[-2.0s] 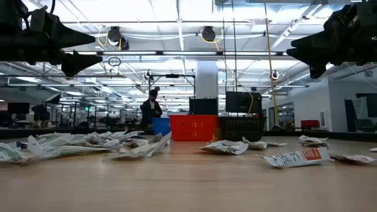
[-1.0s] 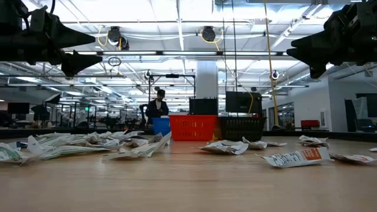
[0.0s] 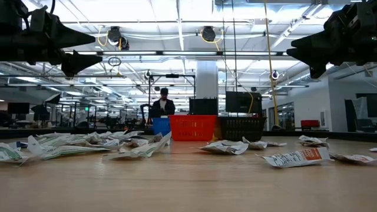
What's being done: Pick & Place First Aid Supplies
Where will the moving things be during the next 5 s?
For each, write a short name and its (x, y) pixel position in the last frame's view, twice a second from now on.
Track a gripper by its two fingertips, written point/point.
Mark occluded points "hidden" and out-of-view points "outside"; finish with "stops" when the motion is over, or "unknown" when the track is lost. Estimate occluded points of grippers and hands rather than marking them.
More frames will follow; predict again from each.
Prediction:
robot's right gripper: (292, 45)/(289, 52) (292, 46)/(289, 53) (286, 46)/(287, 52) (283, 37)/(285, 44) (308, 35)/(312, 41) (326, 38)/(330, 43) (315, 46)/(319, 50) (306, 64)/(310, 65) (298, 79)/(303, 80) (305, 114)/(311, 114) (307, 132)/(312, 131)

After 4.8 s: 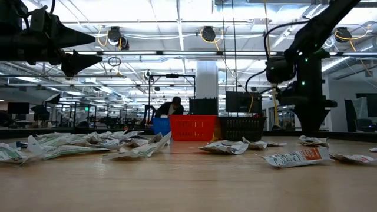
white and orange packet: (313, 139) (312, 135) (318, 113) (314, 97) (285, 97) (243, 99) (221, 98) (212, 111) hidden hidden hidden
robot's right gripper: (307, 127)/(312, 126) (309, 133)/(311, 133) (316, 116)/(316, 116) (313, 91)/(313, 91) (286, 98)/(286, 98) (245, 101)/(245, 101) (220, 98)/(220, 98) (211, 111)/(211, 111) (211, 122)/(211, 122) (208, 121)/(213, 121) (210, 112)/(218, 113)

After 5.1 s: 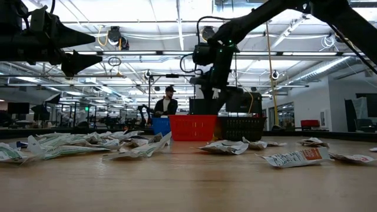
white and orange packet: (312, 141) (312, 141) (312, 141) (312, 141) (312, 141) (312, 141) (309, 138) (307, 135) (295, 116) (282, 97) (233, 100)
robot's right gripper: (211, 109)/(219, 110) (225, 107)/(236, 107) (246, 103)/(258, 103) (280, 105)/(294, 104) (293, 104)/(308, 103) (301, 120)/(316, 119) (301, 135)/(316, 134) (307, 135)/(307, 135) (297, 119)/(297, 119) (285, 98)/(285, 98) (237, 102)/(237, 102)

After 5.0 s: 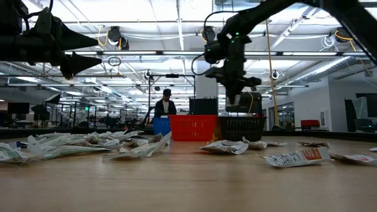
white and orange packet: (315, 144) (315, 144) (315, 144) (315, 144) (315, 144) (315, 144) (315, 144) (315, 144) (315, 144) (320, 142) (312, 135)
robot's right gripper: (237, 102)/(237, 102) (211, 112)/(211, 112) (209, 119)/(210, 119) (205, 116)/(213, 117) (215, 104)/(225, 105) (228, 93)/(240, 96) (273, 90)/(289, 92) (294, 105)/(312, 106) (310, 136)/(327, 137) (319, 139)/(322, 139) (309, 128)/(310, 128)

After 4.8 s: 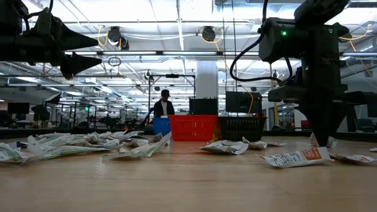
white and orange packet: (323, 141) (296, 125) (268, 109) (241, 92) (216, 100) (211, 111) hidden hidden hidden hidden hidden
robot's right gripper: (319, 138)/(319, 138) (290, 108)/(290, 108) (270, 85)/(270, 86) (243, 92)/(243, 92) (218, 99)/(218, 99) (216, 116)/(216, 116) (212, 118)/(216, 118) (212, 104)/(215, 105) (216, 99)/(215, 100) (227, 94)/(223, 96) (259, 88)/(251, 91)

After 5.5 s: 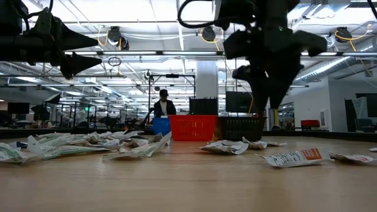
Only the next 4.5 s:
flat white packet: (272, 144) (268, 143) (263, 141) (271, 127) (258, 97) (244, 86) (235, 94) (229, 101) hidden hidden
robot's right gripper: (271, 102)/(262, 104) (278, 138)/(269, 137) (272, 141)/(272, 140) (283, 124)/(283, 124) (267, 90)/(267, 90) (254, 85)/(254, 85) (240, 94)/(240, 94) (236, 101)/(236, 101) (217, 109)/(217, 109) (216, 121)/(216, 121)

